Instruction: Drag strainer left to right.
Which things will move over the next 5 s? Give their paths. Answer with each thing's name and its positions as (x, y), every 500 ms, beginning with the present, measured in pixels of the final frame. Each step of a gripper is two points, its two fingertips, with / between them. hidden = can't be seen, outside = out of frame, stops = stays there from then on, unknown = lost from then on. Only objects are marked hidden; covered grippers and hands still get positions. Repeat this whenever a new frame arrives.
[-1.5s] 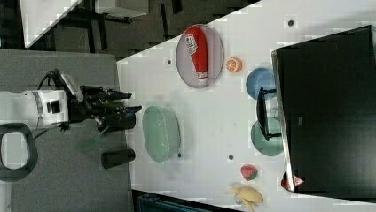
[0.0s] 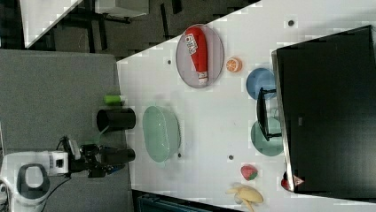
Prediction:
green strainer: (161, 134) (161, 134) (161, 134) (162, 134) (164, 134) (167, 134) (180, 132) (193, 130) (207, 127) (216, 126) (220, 125)
robot gripper: (117, 149)/(125, 166) (139, 138)/(144, 157) (157, 130)/(160, 151) (161, 127)/(164, 149) (165, 125)/(168, 148) (171, 122)/(174, 147) (186, 119)/(189, 145) (201, 116)/(203, 143) (217, 111)/(219, 140) (227, 113)/(230, 140) (229, 118)/(232, 142)

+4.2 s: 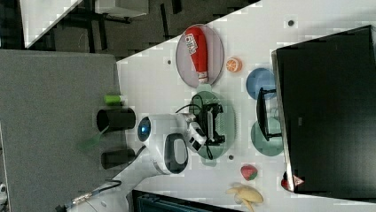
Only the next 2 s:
green strainer: (212, 126) (217, 126) stops
robot gripper: (223, 110)/(225, 139) (229, 115)/(232, 141) (210, 119)/(216, 144) (151, 122)/(165, 151) (120, 123)/(139, 154)

